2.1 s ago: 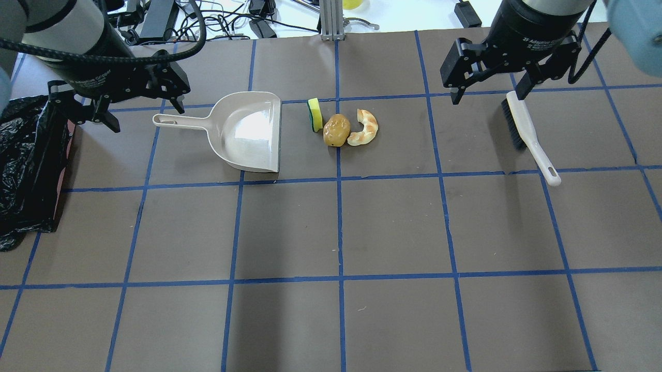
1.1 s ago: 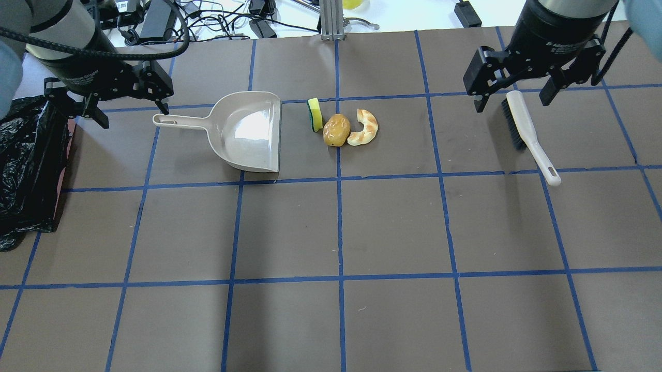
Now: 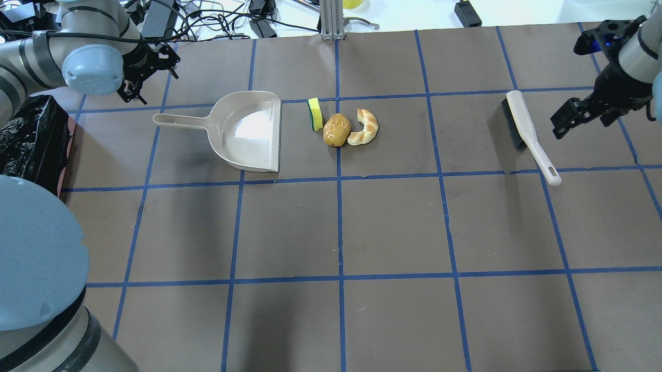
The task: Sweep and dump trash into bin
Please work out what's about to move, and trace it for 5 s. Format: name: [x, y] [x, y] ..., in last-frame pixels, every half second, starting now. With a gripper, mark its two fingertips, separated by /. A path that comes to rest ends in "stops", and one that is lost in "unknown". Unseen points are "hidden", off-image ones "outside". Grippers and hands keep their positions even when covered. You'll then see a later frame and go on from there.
white hand brush with black bristles: [528, 133] [528, 133] [528, 133] [528, 133] [528, 132] [529, 131] [504, 119] [462, 115] [419, 115] [396, 118] [384, 121]
robot's left gripper: [146, 103]/[174, 79] [157, 105]/[182, 80] [164, 114]/[186, 89] [172, 110]/[179, 81] [181, 122]/[180, 95] [180, 129]/[179, 103] [176, 134]/[177, 108] [176, 135]/[177, 111] [183, 131]/[184, 117] [186, 129]/[186, 119] [185, 131]/[186, 122]
robot's right gripper: [557, 135]/[601, 124] [538, 152]/[576, 144] [529, 163]/[565, 156] [530, 166]/[560, 161] [533, 168]/[553, 165] [543, 167]/[553, 165] [518, 150]/[529, 149] [466, 149]/[477, 149] [420, 146]/[430, 146] [395, 150]/[405, 150] [385, 154]/[395, 154]

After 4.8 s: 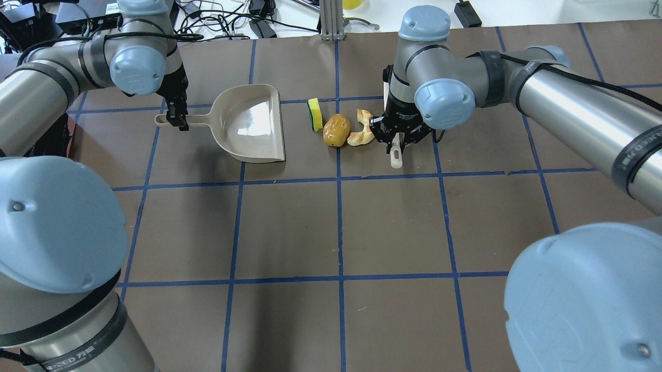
beige dustpan: [239, 123] [240, 125] [240, 127] [240, 127] [240, 127] [240, 127] [240, 127] [240, 127] [219, 124] [194, 119] [134, 118]
white hand brush with black bristles: [391, 120] [372, 122] [347, 122] [316, 119] [287, 122] [257, 129] [251, 127] [269, 121] [343, 108] [425, 93] [492, 88]
yellow-green sponge: [314, 114] [314, 113] [305, 113] [281, 113] hidden hidden hidden hidden hidden hidden [146, 102]
golden-brown potato: [336, 130] [327, 131] [311, 134] [286, 136] [265, 137] [240, 140] [235, 141] [235, 140] [211, 136] [183, 131] [119, 129]
curved croissant: [363, 128] [351, 131] [333, 133] [309, 135] [289, 138] [275, 141] [263, 142] [263, 142] [240, 138] [213, 135] [152, 134]
robot's left gripper: [185, 131]/[186, 121] [186, 131]/[187, 122] [185, 132]/[186, 122] [185, 132]/[186, 122] [186, 132]/[187, 122] [186, 132]/[187, 123] [185, 133]/[187, 123] [185, 133]/[187, 123] [183, 129]/[186, 119] [159, 123]/[163, 114] [70, 114]/[77, 103]
robot's right gripper: [389, 151]/[400, 152] [373, 158]/[383, 158] [342, 155]/[352, 157] [308, 151]/[318, 153] [279, 152]/[289, 155] [246, 158]/[256, 161] [238, 158]/[249, 162] [251, 154]/[262, 159] [320, 136]/[332, 139] [420, 123]/[432, 124] [500, 121]/[512, 121]

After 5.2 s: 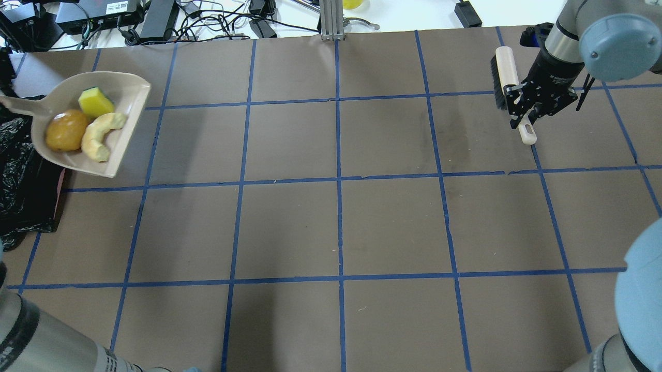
beige dustpan: [83, 120] hidden hidden hidden hidden hidden hidden hidden [2, 105] [67, 94] [153, 80]
white hand brush with black bristles: [511, 92] [519, 109] [523, 118] [525, 126] [525, 129] stops
yellow-green sponge: [96, 102] hidden hidden hidden hidden hidden [12, 152] stops
curved croissant: [101, 135] hidden hidden hidden hidden [17, 174] stops
robot's left gripper: [8, 118]/[16, 106] outside outside outside outside outside outside outside outside outside [79, 57]/[90, 48]
robot's right gripper: [513, 126]/[525, 127] [523, 142]/[535, 142] [528, 155]/[539, 155] [530, 159]/[541, 159] [534, 161]/[545, 161] [529, 158]/[551, 157] [525, 149]/[565, 148] [547, 120]/[594, 117] [542, 83]/[595, 83] [525, 85]/[583, 85] [534, 90]/[596, 88]

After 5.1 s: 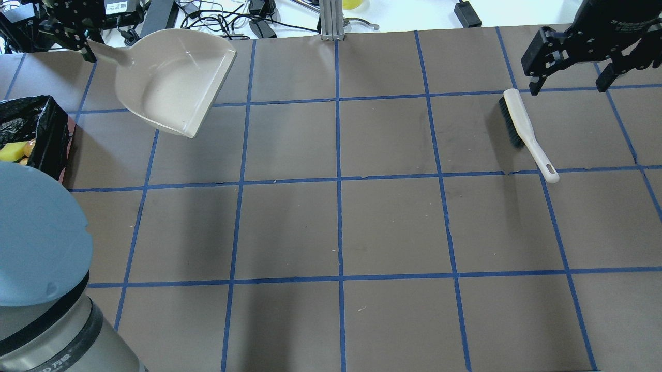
beige dustpan: [168, 77] [205, 76] [225, 101] [226, 116] [232, 126] [233, 133] stops
robot's left gripper: [91, 62]/[100, 52] [144, 83]/[146, 73] [167, 113]/[168, 103] [170, 124]/[170, 114] [176, 127]/[178, 117] [168, 126]/[174, 111] [137, 103]/[153, 75] [99, 74]/[122, 44] [78, 70]/[107, 37] [66, 69]/[110, 41] [105, 55]/[151, 32]
robot's right gripper: [535, 91]/[597, 88] [544, 93]/[607, 88] [507, 102]/[567, 93] [482, 103]/[541, 98] [472, 116]/[528, 113] [474, 120]/[530, 116] [475, 121]/[530, 117] [474, 120]/[530, 116] [479, 125]/[535, 121] [484, 127]/[541, 123] [484, 127]/[541, 123]

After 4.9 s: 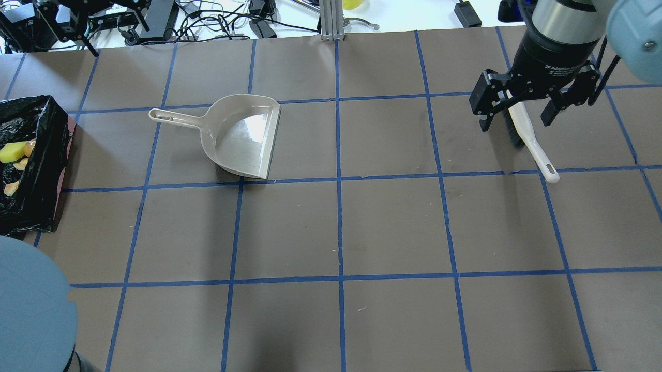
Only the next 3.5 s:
robot's left gripper: [98, 55]/[145, 31] [148, 75]/[194, 52] [183, 122]/[224, 103] [171, 122]/[219, 107] [169, 130]/[219, 118] [154, 146]/[207, 133] [159, 150]/[211, 146] [164, 150]/[216, 145]

